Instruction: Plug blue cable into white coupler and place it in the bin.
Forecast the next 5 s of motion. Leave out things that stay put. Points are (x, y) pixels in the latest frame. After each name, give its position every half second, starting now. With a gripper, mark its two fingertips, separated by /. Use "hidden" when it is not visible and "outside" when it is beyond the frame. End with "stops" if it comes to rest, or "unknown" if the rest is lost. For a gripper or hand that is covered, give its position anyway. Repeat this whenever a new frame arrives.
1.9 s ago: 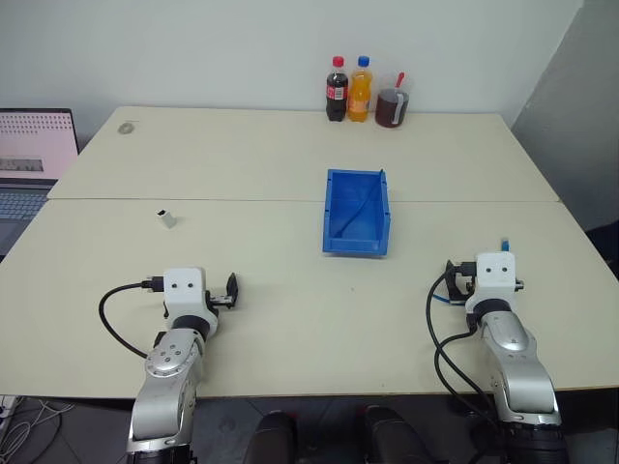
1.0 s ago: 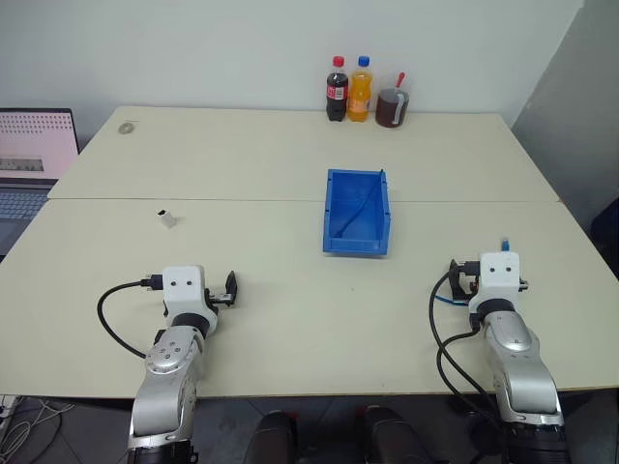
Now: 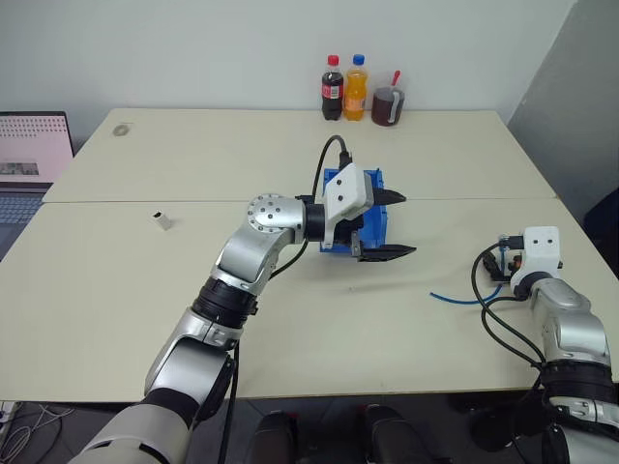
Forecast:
blue ethernet cable: (492, 285) (491, 284) (490, 283) (472, 275) (401, 292) (331, 309) (334, 309) (335, 309) (334, 310) (331, 310) (384, 261)
left gripper: (406, 199)/(417, 248) (375, 210)/(388, 256) (345, 220)/(359, 264) (303, 240)/(323, 280) (248, 290)/(284, 316) (192, 341)/(245, 352) (221, 292)/(251, 321) (262, 272)/(268, 310) (268, 284)/(268, 308) (261, 298)/(261, 306) (304, 291)/(307, 297)
right gripper: (483, 253)/(522, 246) (473, 249)/(499, 244) (463, 246)/(476, 241) (424, 233)/(427, 228) (350, 267)/(352, 261) (276, 301)/(278, 295) (314, 301)/(320, 278) (352, 322)/(358, 289) (361, 319)/(370, 287) (363, 306)/(374, 276) (352, 318)/(361, 288)

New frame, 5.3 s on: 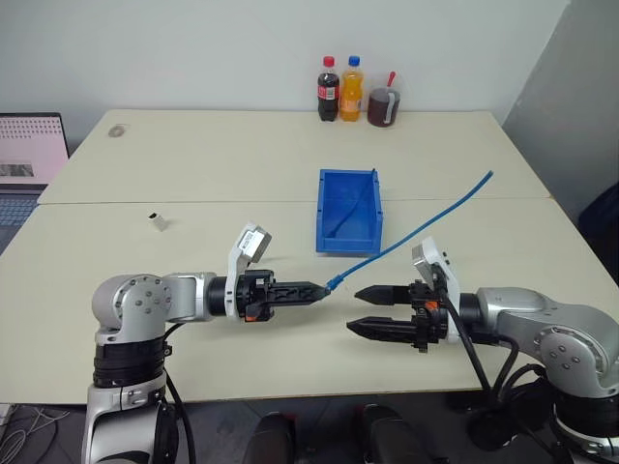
blue ethernet cable: (413, 234) (428, 243) (431, 243) (429, 239) (427, 234) (422, 228) (419, 221) stops
left gripper: (327, 288)/(331, 292) (330, 308)/(334, 312) (332, 314)/(336, 318) (333, 311)/(337, 315) (335, 309)/(338, 312) (268, 284)/(293, 286) (182, 249)/(228, 247) (152, 239)/(190, 222) (152, 229)/(185, 212) (154, 224)/(178, 211) (160, 218)/(174, 211)
right gripper: (346, 325)/(354, 295) (340, 324)/(342, 300) (335, 319)/(335, 300) (335, 313)/(337, 300) (336, 307)/(338, 299) (335, 295)/(338, 288) (336, 279)/(338, 273) stops

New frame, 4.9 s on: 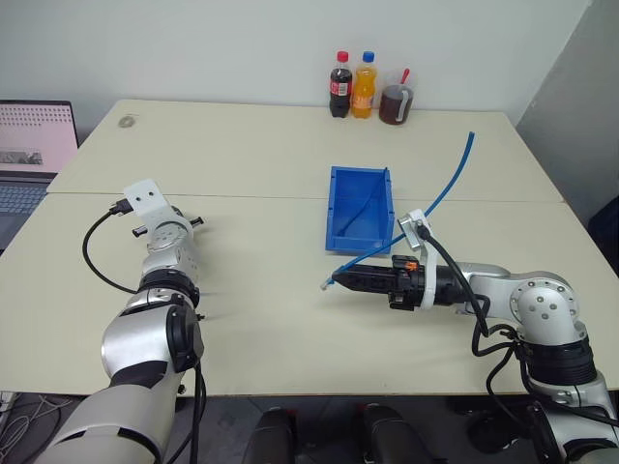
blue ethernet cable: (415, 222) (418, 221) (423, 222) (396, 239) (387, 245) (381, 251) (373, 256) (362, 261) (353, 268) (374, 258) (435, 165)
white coupler: hidden hidden (299, 282) (330, 301) (331, 301) (332, 302) (332, 303) (331, 304) (325, 305) (331, 309) (350, 231)
left gripper: (159, 219)/(172, 212) (193, 224)/(206, 222) (302, 278)/(305, 289) (333, 295)/(336, 309) (333, 295)/(337, 309) (334, 295)/(338, 310) (334, 295)/(338, 310) (333, 296)/(337, 311) (329, 297)/(335, 313) (328, 297)/(332, 327) (305, 239)/(336, 269)
right gripper: (332, 277)/(335, 272) (335, 277)/(339, 271) (345, 281)/(348, 275) (338, 291)/(341, 283) (337, 292)/(340, 284) (334, 296)/(338, 288) (332, 298)/(336, 290) (330, 301)/(334, 293) (326, 304)/(330, 296) (335, 302)/(339, 294) (359, 220)/(362, 216)

